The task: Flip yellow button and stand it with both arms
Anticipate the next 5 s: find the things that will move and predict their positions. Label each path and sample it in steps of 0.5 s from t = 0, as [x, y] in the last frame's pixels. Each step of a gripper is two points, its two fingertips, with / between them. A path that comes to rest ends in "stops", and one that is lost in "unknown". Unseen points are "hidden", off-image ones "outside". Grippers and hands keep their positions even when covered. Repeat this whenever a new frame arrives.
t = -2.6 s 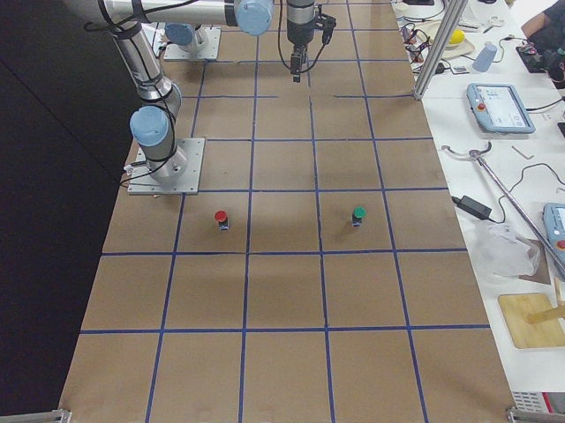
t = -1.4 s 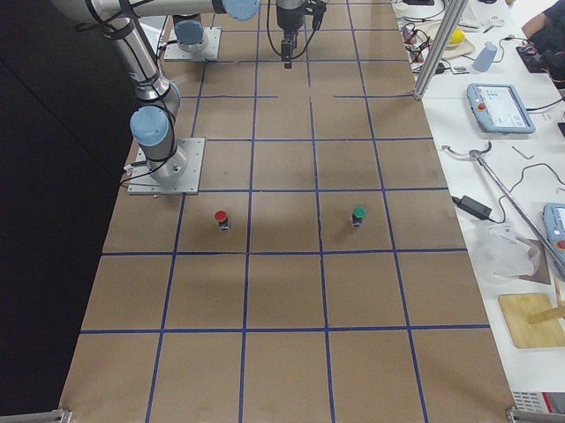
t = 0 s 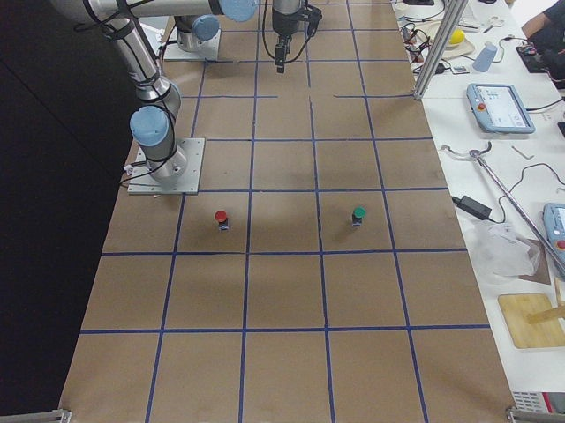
robot's left gripper: [302, 4]/[294, 12] [299, 7]/[295, 12] [298, 6]/[295, 8] [299, 9]/[297, 9] [300, 9]/[300, 6] [294, 3]/outside outside stops
robot's right gripper: [287, 55]/[281, 72] [289, 58]/[283, 75] [289, 61]/[283, 78] [289, 61]/[283, 78] [289, 61]/[283, 78] [300, 63]/[291, 82] [316, 38]/[299, 60] [324, 4]/[301, 22] outside/[294, 4] outside/[288, 2] outside

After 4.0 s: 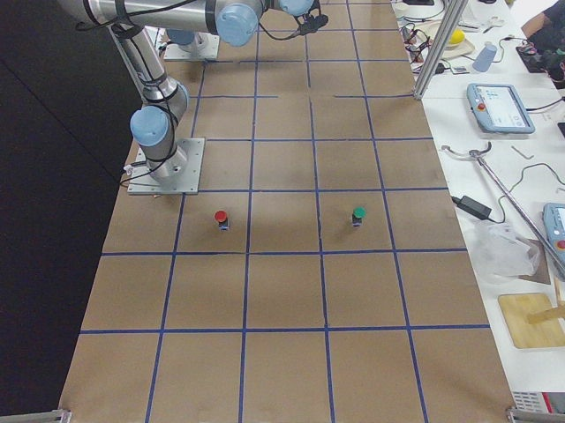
robot's left gripper: outside outside outside outside outside outside outside [303, 10]/outside outside/[309, 1] outside outside
robot's right gripper: outside/[294, 4] outside/[288, 2] outside outside outside outside outside/[302, 2] [325, 43]/[314, 49] [309, 99]/[302, 108] [306, 151]/[305, 161] [304, 193]/[306, 202]

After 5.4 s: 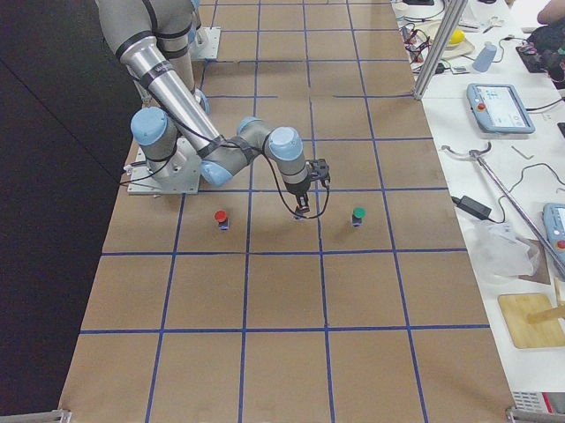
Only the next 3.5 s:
robot's right gripper: [304, 201]/[306, 211] [301, 204]/[303, 214] [298, 201]/[301, 216] [294, 185]/[295, 209] [292, 135]/[288, 159] [277, 77]/[271, 97] [271, 67]/[265, 84] [271, 69]/[265, 85]

